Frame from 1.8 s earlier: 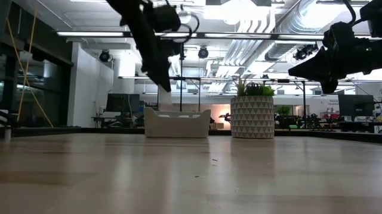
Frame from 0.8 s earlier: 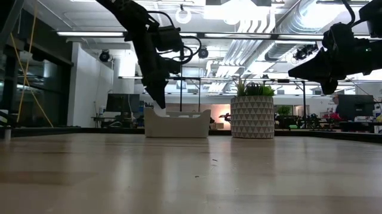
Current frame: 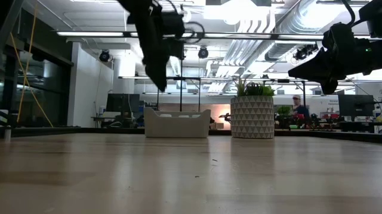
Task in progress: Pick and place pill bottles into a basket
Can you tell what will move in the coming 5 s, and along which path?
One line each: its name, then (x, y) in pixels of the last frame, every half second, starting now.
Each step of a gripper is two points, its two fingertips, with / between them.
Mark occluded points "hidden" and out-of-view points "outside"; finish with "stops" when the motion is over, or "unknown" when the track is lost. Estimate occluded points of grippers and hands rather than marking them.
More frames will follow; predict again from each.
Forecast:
robot's left gripper: (163, 91)/(165, 87) (113, 57)/(99, 40) (150, 3)/outside (80, 14)/outside outside outside outside outside outside outside (72, 85)/(54, 77)

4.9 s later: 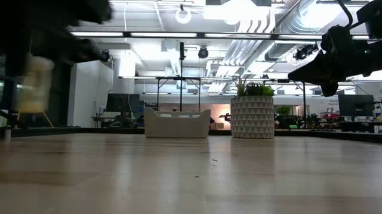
clear yellowish pill bottle: (36, 85) (134, 79) (157, 92) (156, 106) hidden hidden hidden hidden hidden hidden hidden
robot's left gripper: (43, 87)/(16, 77) (146, 77)/(141, 74) (159, 90)/(158, 90) (158, 110)/(156, 111) (158, 117)/(155, 118) (176, 85)/(177, 83) (213, 12)/(213, 10) (136, 11)/(136, 10) (103, 16)/(102, 14) (100, 34)/(99, 32) (101, 38)/(97, 34)
robot's right gripper: (289, 77)/(289, 78) (289, 77)/(289, 78) (288, 78)/(289, 78) (288, 79)/(288, 79) (288, 79)/(288, 79) (288, 79)/(288, 79) (288, 78)/(288, 79) (291, 72)/(291, 72) (289, 46)/(289, 46) (292, 43)/(292, 43) (292, 52)/(292, 52)

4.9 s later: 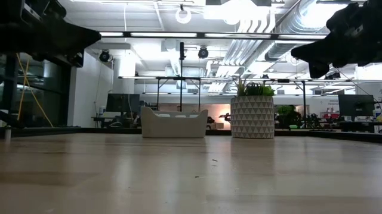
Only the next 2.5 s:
robot's left gripper: (101, 38)/(98, 34) (99, 51)/(96, 47) (96, 68)/(93, 66) stops

